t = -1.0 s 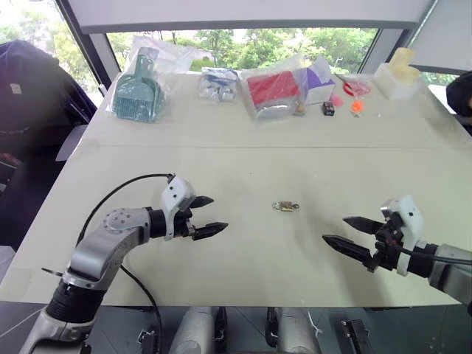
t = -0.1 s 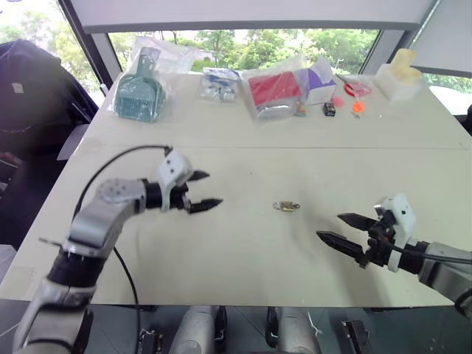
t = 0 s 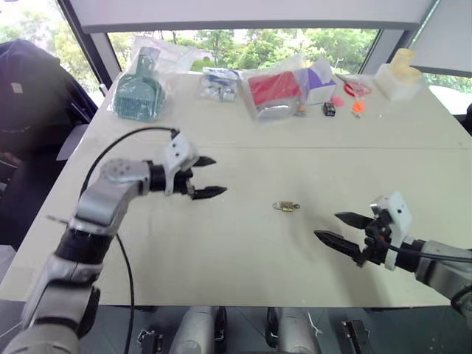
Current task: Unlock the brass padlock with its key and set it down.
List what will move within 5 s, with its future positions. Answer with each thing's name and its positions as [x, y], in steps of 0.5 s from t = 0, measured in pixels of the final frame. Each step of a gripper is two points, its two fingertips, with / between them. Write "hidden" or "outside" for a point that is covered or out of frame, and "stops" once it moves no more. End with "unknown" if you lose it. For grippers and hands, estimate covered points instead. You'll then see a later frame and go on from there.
brass padlock: [284, 206] [284, 206] [284, 207] [286, 198] [294, 156] [295, 157] [297, 156] [298, 151] [299, 146] [301, 147] [301, 152]
small silver key: [296, 206] [296, 206] [296, 207] [298, 199] [308, 153] [310, 153] hidden hidden hidden [315, 143] [320, 149]
left gripper: [228, 189]/[217, 162] [285, 205]/[283, 177] [289, 219]/[290, 196] [292, 205]/[292, 195] [303, 162]/[302, 151] [304, 163]/[304, 151] [307, 162]/[306, 149] [308, 156]/[307, 143] [309, 150]/[308, 137] [311, 152]/[311, 137] [312, 159]/[313, 142]
right gripper: [313, 232]/[334, 215] [308, 221]/[332, 208] [311, 216]/[338, 206] [306, 204]/[328, 197] [297, 166]/[300, 173] [298, 152]/[301, 158] [306, 148]/[306, 152] [309, 141]/[309, 147] [312, 135]/[311, 141] [313, 141]/[313, 145] [307, 152]/[310, 155]

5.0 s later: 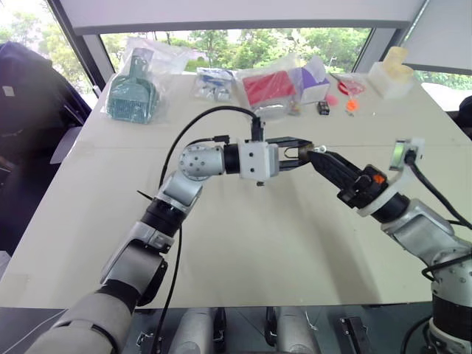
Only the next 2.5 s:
brass padlock: [301, 152] [300, 155] [300, 157] [299, 155] [294, 158] [299, 173]
small silver key: [320, 149] [317, 153] [316, 156] [314, 153] [308, 160] [312, 176]
left gripper: [312, 159]/[313, 142] [308, 166]/[311, 144] [298, 176]/[295, 139] [294, 160]/[286, 127] [299, 150]/[291, 116] [259, 171]/[249, 144]
right gripper: [307, 152]/[310, 155] [303, 155]/[305, 159] [301, 158]/[303, 161] [299, 156]/[302, 159] [294, 161]/[296, 164] [299, 175]/[302, 178]

